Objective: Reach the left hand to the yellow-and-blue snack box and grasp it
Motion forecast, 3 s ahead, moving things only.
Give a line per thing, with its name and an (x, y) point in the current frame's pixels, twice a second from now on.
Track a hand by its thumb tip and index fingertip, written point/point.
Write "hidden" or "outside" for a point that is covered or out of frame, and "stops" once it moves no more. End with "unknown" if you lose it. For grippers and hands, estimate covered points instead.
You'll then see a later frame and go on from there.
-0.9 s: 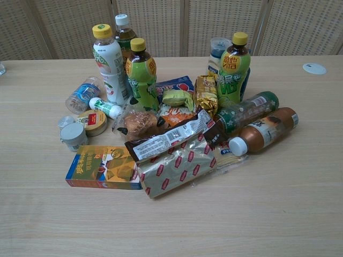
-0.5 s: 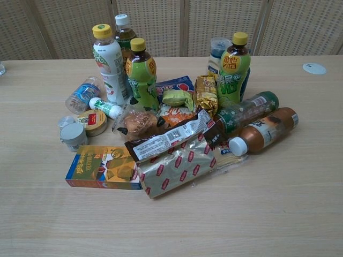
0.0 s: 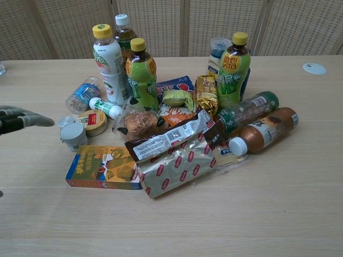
yellow-and-blue snack box: (105, 167) (105, 167) (105, 167) (105, 167) (105, 167) (104, 167) (96, 112)
dark brown snack bag: (175, 137) (175, 137) (175, 137) (175, 137) (175, 137) (177, 138) (195, 160)
silver pouch with red logos: (176, 164) (176, 164) (176, 164) (176, 164) (176, 164) (177, 165) (195, 201)
left robot hand: (2, 194)/(54, 123) (48, 199)/(91, 135) (74, 198)/(111, 138) (87, 196)/(120, 139) (92, 191)/(118, 144) (93, 187)/(115, 143) (81, 139)/(107, 87)

